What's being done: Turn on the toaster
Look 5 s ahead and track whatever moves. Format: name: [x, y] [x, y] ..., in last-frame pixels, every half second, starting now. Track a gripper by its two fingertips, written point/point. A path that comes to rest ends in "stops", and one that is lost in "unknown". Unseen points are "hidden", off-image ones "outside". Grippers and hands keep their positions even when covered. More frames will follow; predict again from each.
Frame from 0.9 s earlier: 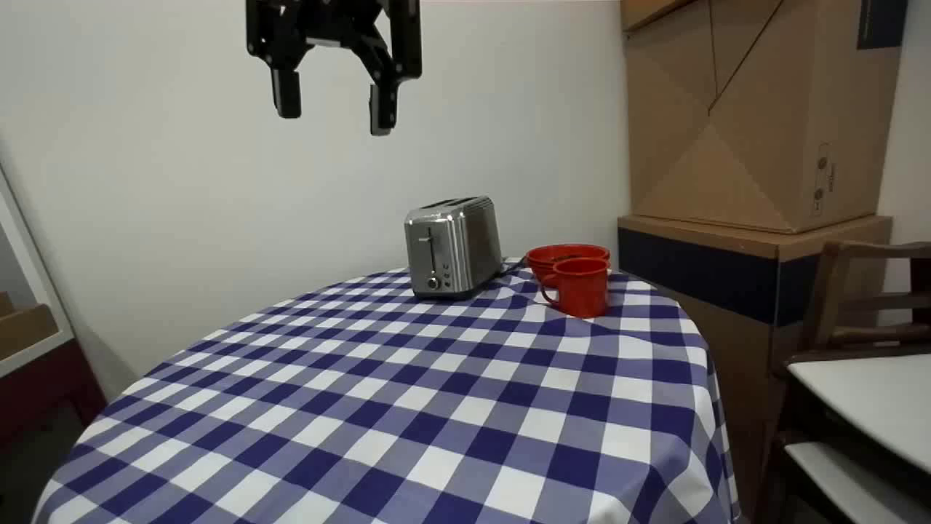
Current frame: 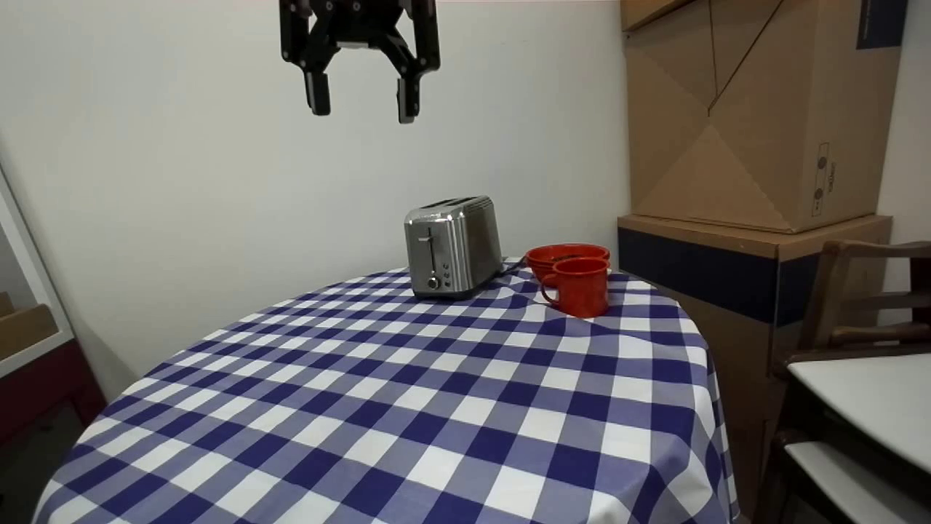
toaster lever: [425, 239] [425, 239] [425, 239] [425, 239] [425, 239] [425, 239] [425, 241] [428, 262] stops
gripper: [402, 126]/[325, 119] [430, 133]/[369, 132] [435, 165]/[396, 164] [425, 180]/[415, 180] [430, 197]/[429, 197] [430, 218]/[430, 218] [428, 235]/[428, 235] [432, 258]/[431, 258] [433, 267]/[433, 267] [432, 264]/[431, 264] [415, 228]/[414, 228]

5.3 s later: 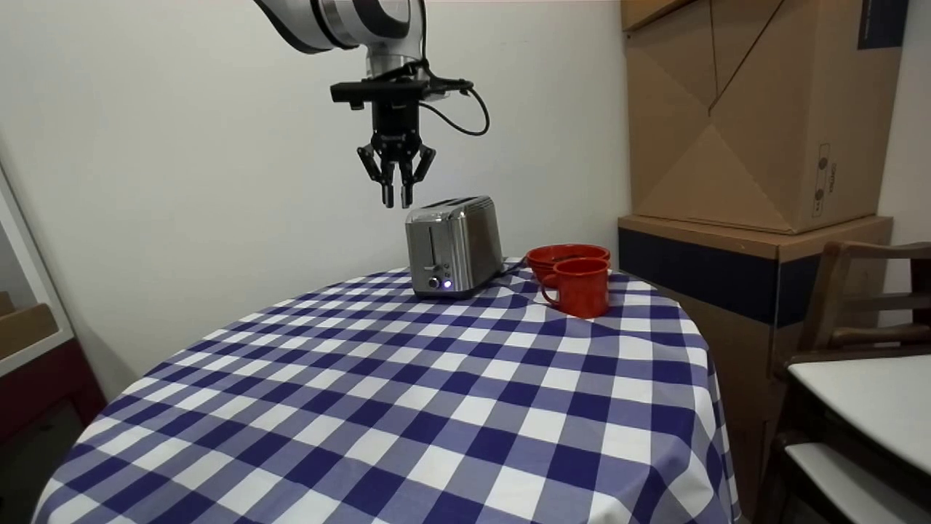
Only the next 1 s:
gripper: [407, 210]/[393, 210] [418, 212]/[375, 212] [398, 224]/[342, 225]

